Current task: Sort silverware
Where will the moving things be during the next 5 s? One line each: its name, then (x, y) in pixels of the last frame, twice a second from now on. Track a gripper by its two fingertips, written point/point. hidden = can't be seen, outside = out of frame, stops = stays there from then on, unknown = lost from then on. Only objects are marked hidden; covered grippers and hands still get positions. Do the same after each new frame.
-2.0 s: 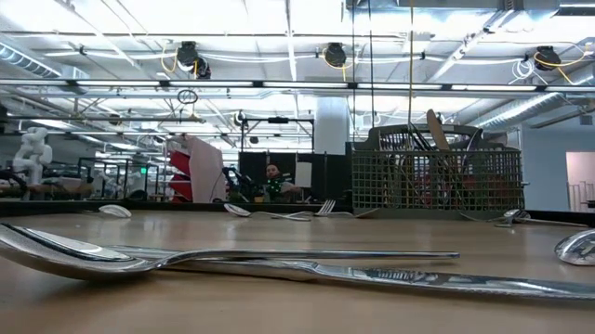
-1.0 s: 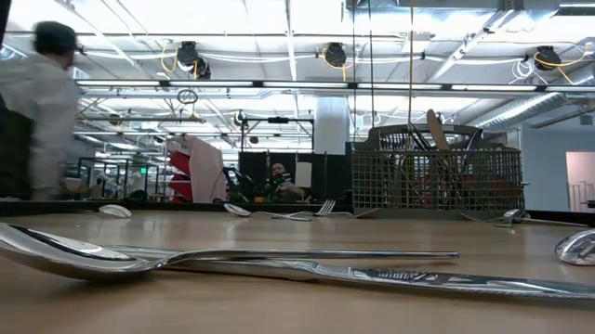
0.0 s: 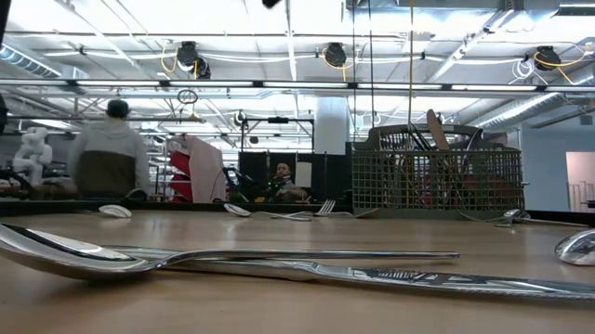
silver fork: hidden (390, 37) (388, 106) (397, 127) (407, 149) (409, 162) stops
robot's left gripper: outside (283, 28)/(283, 12) (258, 43)/(257, 28) (261, 41)/(262, 26) (263, 38)/(265, 23) (263, 38)/(265, 24) (262, 52)/(266, 38) (300, 131)/(307, 123) (301, 197)/(310, 194) (294, 211)/(302, 210) (281, 232)/(284, 232)
robot's right gripper: outside (380, 29)/(380, 29) (378, 96)/(378, 96) (394, 126)/(394, 126) (393, 130)/(394, 130) (395, 124)/(402, 125) (391, 74)/(400, 77) (388, 40)/(393, 51) (392, 37)/(395, 49) stops

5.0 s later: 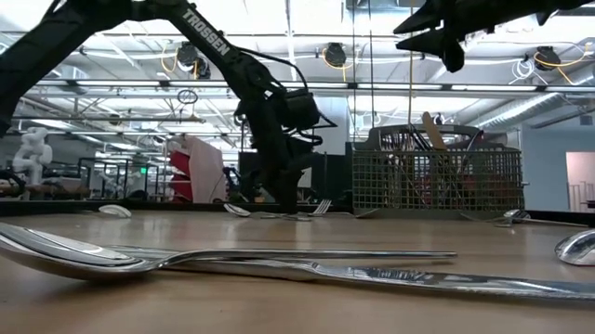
silver fork: (294, 212) (299, 212) (301, 212) (301, 212) (301, 212) (303, 212) (293, 203) (278, 201) (290, 207) (297, 211) (298, 212)
silver spoon: (263, 213) (263, 213) (263, 213) (263, 213) (263, 213) (263, 213) (269, 209) (229, 215) (220, 217) stops
silver spoon: (337, 214) (337, 214) (337, 214) (337, 214) (337, 214) (337, 214) (337, 205) (343, 208) (347, 213) stops
robot's left gripper: (281, 232)/(283, 233) (288, 229)/(288, 229) (290, 228)/(298, 228) (295, 216)/(304, 215) (282, 232)/(292, 232) (285, 231)/(287, 232) (280, 213)/(281, 213) (265, 199)/(266, 199) (282, 191)/(283, 191) (284, 129)/(284, 129) (286, 175)/(290, 173)
robot's right gripper: (392, 33)/(395, 46) (397, 21)/(399, 35) (398, 20)/(400, 34) (398, 20)/(400, 34) (398, 18)/(399, 32) (398, 15)/(399, 30) stops

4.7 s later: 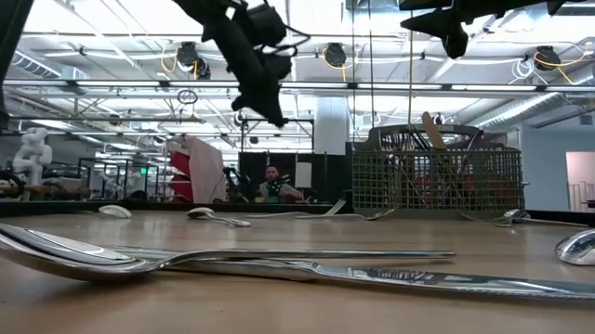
silver fork: (298, 212) (298, 212) (297, 206) (295, 195) (294, 184) (295, 117) hidden hidden hidden hidden hidden
robot's left gripper: (280, 127)/(280, 127) (289, 196)/(296, 193) (282, 217)/(290, 218) (279, 227)/(282, 229) (287, 201)/(287, 201) (295, 131)/(295, 131) outside outside outside outside outside
robot's right gripper: (398, 9)/(398, 25) (397, 13)/(399, 27) (397, 14)/(399, 29) (397, 14)/(399, 29) (397, 14)/(399, 29) (397, 14)/(399, 29) outside outside outside outside outside

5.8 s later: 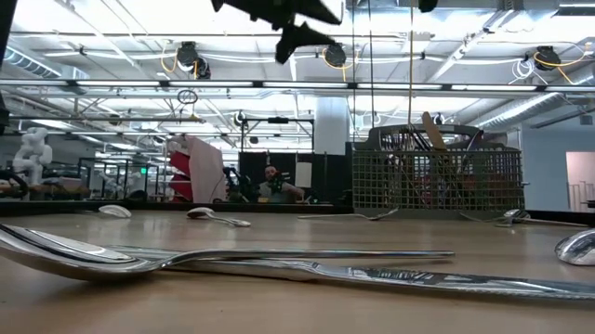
silver fork: hidden (410, 39) (407, 83) (402, 110) (401, 139) (401, 160) (400, 164) stops
robot's left gripper: (332, 43)/(338, 24) (285, 95)/(292, 83) (296, 91)/(307, 75) (293, 69)/(303, 54) (290, 79)/(298, 64) (283, 73)/(288, 55) (282, 75)/(288, 57) (280, 81)/(286, 64) stops
robot's right gripper: outside (399, 31)/(399, 31) (399, 83)/(399, 83) (398, 90)/(398, 90) (396, 119)/(396, 119) (394, 125)/(401, 126) (393, 61)/(404, 67) (399, 8)/(394, 32) (470, 142)/(481, 150) (491, 180)/(502, 179) (506, 201)/(518, 198)

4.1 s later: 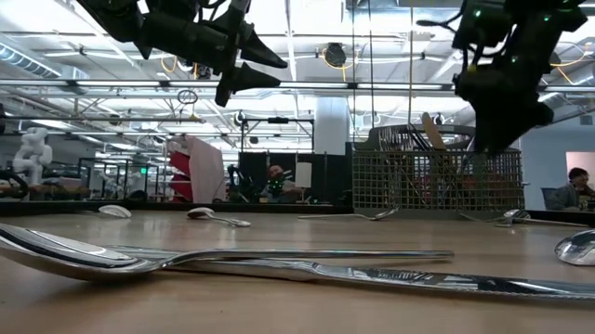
silver fork: (521, 220) (521, 220) (521, 220) (521, 220) (521, 220) (512, 211) (496, 189) (467, 165) (430, 141) (392, 116) (401, 128)
robot's left gripper: (280, 82)/(285, 65) (280, 81)/(285, 64) (279, 85)/(284, 68) (278, 86)/(284, 70) (278, 86)/(284, 70) (278, 86)/(284, 70) (278, 86)/(284, 70) (277, 89)/(282, 73) (277, 89)/(282, 72) (276, 90)/(282, 74) (274, 96)/(280, 80)
robot's right gripper: (478, 152)/(491, 158) (493, 184)/(504, 183) (513, 207)/(525, 204) (504, 214)/(520, 210) (509, 225)/(519, 221) (512, 224)/(512, 223) (498, 205)/(498, 205) (434, 120)/(434, 120) (391, 69)/(391, 69) (382, 101)/(382, 101) (391, 118)/(391, 118)

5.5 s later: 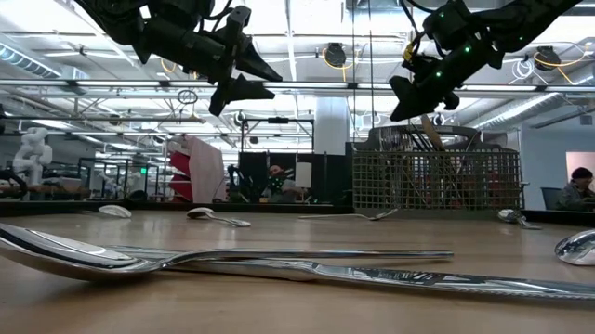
robot's left gripper: (274, 96)/(280, 79) (274, 95)/(280, 79) (274, 95)/(280, 79) (277, 86)/(279, 70) (271, 56)/(262, 34) (262, 51)/(247, 27) (271, 65)/(261, 45) (275, 69)/(269, 49) (273, 74)/(267, 53) (255, 80)/(244, 56) (209, 70)/(195, 34)
robot's right gripper: (391, 120)/(394, 120) (393, 94)/(400, 96) (385, 56)/(388, 66) (376, 28)/(377, 43) (368, 9)/(369, 29) outside outside outside outside outside/(568, 139) (541, 205)/(482, 206)

